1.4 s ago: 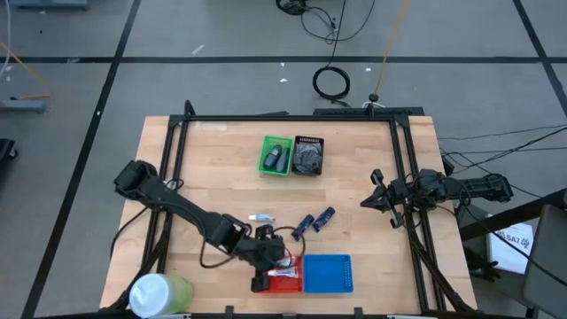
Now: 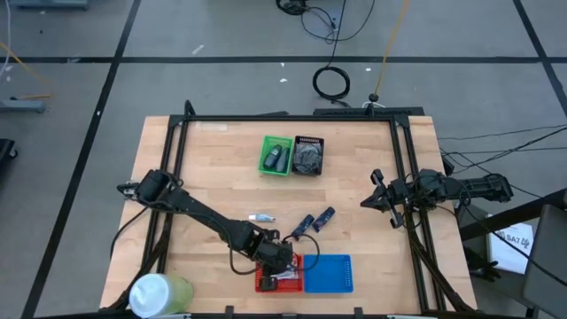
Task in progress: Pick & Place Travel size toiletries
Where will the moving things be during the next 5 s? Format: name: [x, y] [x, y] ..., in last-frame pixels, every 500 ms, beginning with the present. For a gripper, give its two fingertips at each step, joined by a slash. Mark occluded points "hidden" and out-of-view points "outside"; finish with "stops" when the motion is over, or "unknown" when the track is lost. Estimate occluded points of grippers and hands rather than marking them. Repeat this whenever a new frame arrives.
robot's left gripper: [282, 266]/[282, 270] [272, 247]/[272, 251] [258, 206]/[259, 210] [263, 212]/[262, 216] [264, 208]/[265, 211] [269, 210]/[270, 216] [264, 213]/[264, 225] [264, 212]/[264, 224] [263, 212]/[263, 224] [263, 218]/[263, 222] [263, 219]/[263, 221]

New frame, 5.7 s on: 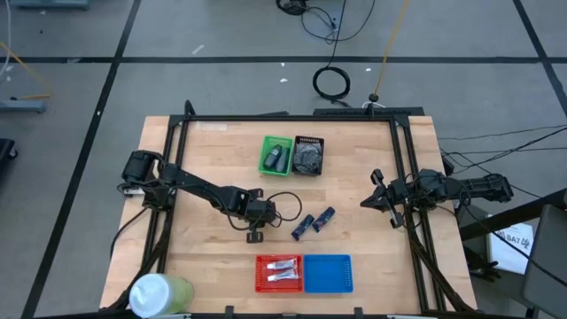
robot's left gripper: [264, 219]/[264, 221] [267, 219]/[267, 221] [271, 223]/[271, 224] [282, 243]/[282, 245] [284, 265]/[284, 265] [281, 278]/[281, 281] [282, 280]/[282, 282] [283, 274]/[285, 282] [285, 270]/[285, 283] [281, 247]/[279, 258] [267, 223]/[266, 231]

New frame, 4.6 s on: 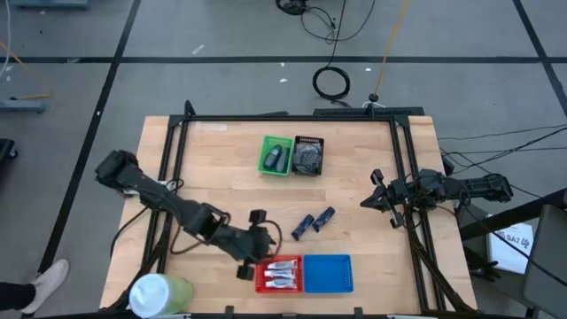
robot's left gripper: [278, 244]/[276, 254] [265, 218]/[264, 225] [257, 200]/[256, 206] [246, 192]/[245, 198] [240, 190]/[240, 196] stops
robot's right gripper: [361, 204]/[361, 204] [361, 204]/[361, 204] [363, 199]/[363, 199] [364, 198]/[364, 198] [357, 192]/[357, 192] [333, 198]/[333, 186] [319, 210]/[317, 197] [323, 214]/[320, 202] [326, 224]/[323, 213] [322, 224]/[320, 214] [322, 222]/[320, 216]

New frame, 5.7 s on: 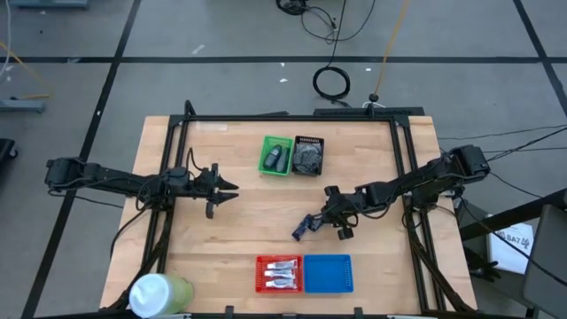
dark blue tube: [321, 221] [320, 219] [325, 225] [332, 245] [330, 262] [322, 274] [323, 275] [323, 275] [324, 273] stops
robot's right gripper: [322, 221]/[321, 215] [322, 217]/[320, 212] [328, 225]/[326, 219] [336, 245]/[333, 239] [336, 262]/[333, 255] [327, 276]/[325, 269] [330, 277]/[329, 270] [330, 277]/[329, 271] [330, 279]/[329, 269] [336, 277]/[332, 264] [346, 234]/[342, 223]

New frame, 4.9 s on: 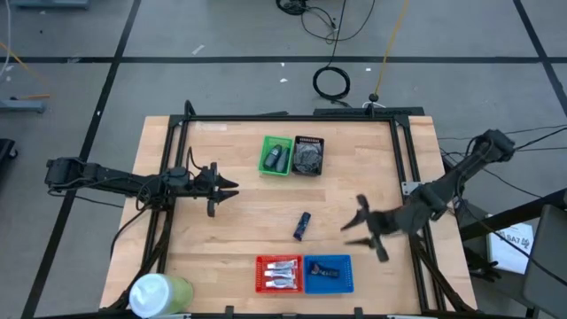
dark blue tube: [302, 226] [302, 226] [302, 226] [302, 226] [302, 226] [300, 224] [299, 221] [302, 224] [312, 230] [322, 236] [329, 253]
robot's right gripper: [346, 245]/[342, 233] [336, 207]/[335, 198] [322, 202]/[321, 192] [310, 222]/[305, 207] [307, 226]/[301, 212] [304, 232]/[299, 220] [301, 228]/[297, 218] [300, 223]/[299, 222] [303, 222]/[303, 221] [322, 234]/[322, 233] [333, 253]/[332, 252]

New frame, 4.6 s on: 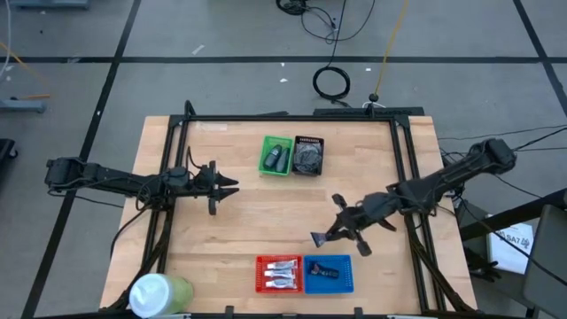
dark blue tube: [324, 237] [330, 257] [328, 269] [326, 276] stops
robot's left gripper: [240, 183]/[240, 189] [240, 182]/[240, 188] [240, 182]/[240, 188] [240, 182]/[240, 188] [240, 182]/[240, 188] [240, 182]/[240, 187] [240, 182]/[240, 188] [237, 180]/[237, 186] [230, 176]/[230, 182] [223, 173]/[223, 179] [222, 172]/[222, 178]
robot's right gripper: [325, 237]/[325, 236] [333, 257]/[333, 256] [331, 271]/[331, 270] [327, 281]/[327, 280] [330, 286]/[329, 282] [331, 287]/[329, 279] [387, 287]/[378, 281] [394, 255]/[386, 248] [402, 244]/[394, 237] [389, 234]/[383, 227] [377, 225]/[373, 217]

